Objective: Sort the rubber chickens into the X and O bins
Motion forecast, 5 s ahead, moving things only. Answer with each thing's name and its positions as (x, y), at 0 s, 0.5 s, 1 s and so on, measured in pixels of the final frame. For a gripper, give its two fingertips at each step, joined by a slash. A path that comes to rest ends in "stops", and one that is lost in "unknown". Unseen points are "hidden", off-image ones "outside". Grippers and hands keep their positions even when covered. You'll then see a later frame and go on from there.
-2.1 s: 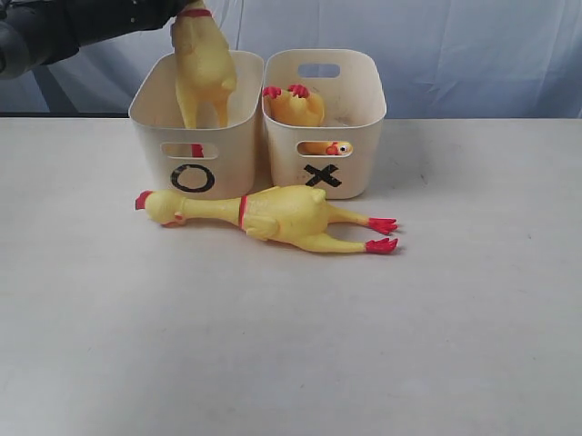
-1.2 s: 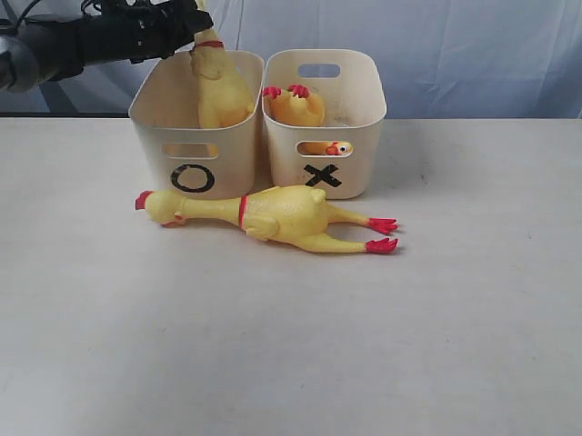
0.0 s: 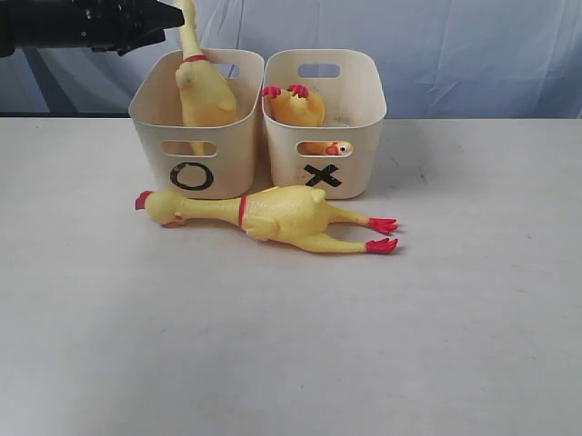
robot's left gripper: (166, 33)/(184, 18) (156, 35)/(175, 33) (103, 28)/(111, 31) (127, 144)/(127, 144) (202, 216)/(202, 217) (215, 195)/(213, 227) (226, 189)/(224, 225) (232, 190)/(231, 225) (235, 199)/(233, 233) (236, 201)/(235, 228) (228, 206)/(226, 231)

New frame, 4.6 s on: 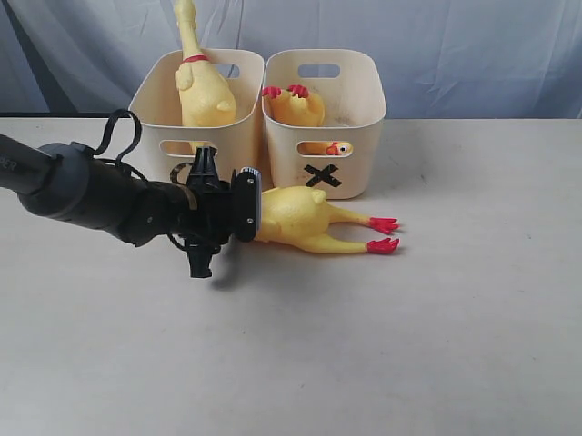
yellow rubber chicken: (273, 219) (275, 226) (277, 233) (287, 242) (296, 251) (309, 252) (335, 220) (324, 125) (251, 37) (208, 7) (197, 4)
robot's left gripper: (235, 202)/(234, 229) (227, 204)/(225, 231) (240, 212)/(237, 238) (235, 228)/(233, 253) (267, 238)/(266, 263) (273, 241)/(275, 265) (299, 226)/(304, 250) (296, 122)/(306, 143) (210, 41)/(226, 57) (144, 9)/(165, 23) (160, 12)/(180, 25)

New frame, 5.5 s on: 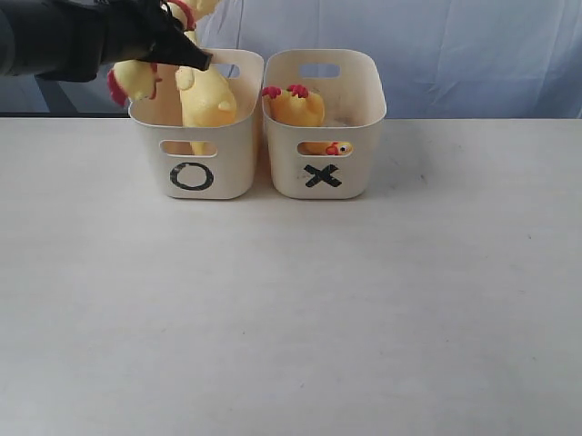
yellow rubber chicken: (196, 4) (210, 25) (210, 18) (209, 11) (197, 4) (191, 4) (195, 18) (199, 32) (209, 46) (214, 51) (216, 54)
robot's left gripper: (163, 23)/(182, 33) (180, 53)/(198, 60) (187, 59)/(204, 66) (183, 32)/(201, 40) (172, 27)/(191, 34) (174, 26)/(192, 31) (184, 41)/(202, 46) (182, 70)/(200, 75) (195, 83)/(212, 90) (195, 78)/(212, 86) (192, 74)/(213, 84)

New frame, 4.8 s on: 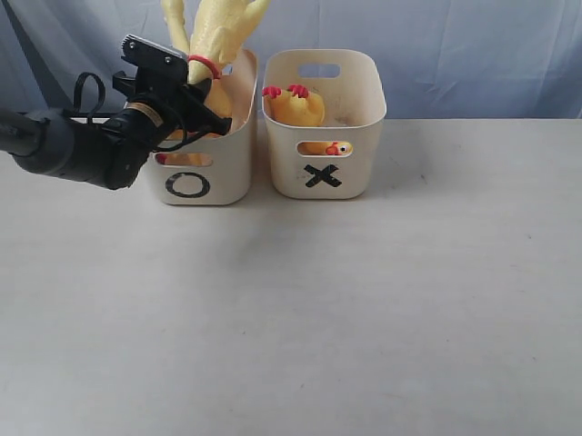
yellow rubber chicken: (214, 50) (219, 60) (223, 69) stops
robot's left gripper: (195, 78)/(212, 86) (190, 74)/(213, 84) (185, 74)/(218, 89) (182, 46)/(219, 62) outside/(236, 16) (213, 5)/(235, 15) (212, 26)/(212, 26) (244, 22)/(244, 22) (263, 34)/(263, 34) (263, 30)/(263, 30) (254, 45)/(254, 45)

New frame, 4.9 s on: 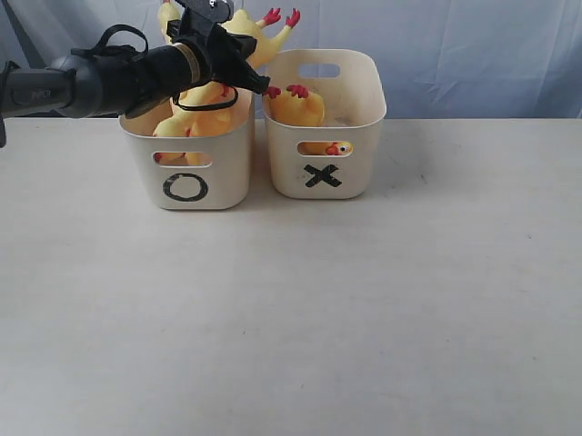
robot's left gripper: (254, 45)/(254, 45) (253, 44)/(253, 44) (241, 25)/(241, 25) (200, 3)/(200, 4) (138, 29)/(139, 29) outside outside outside outside outside outside

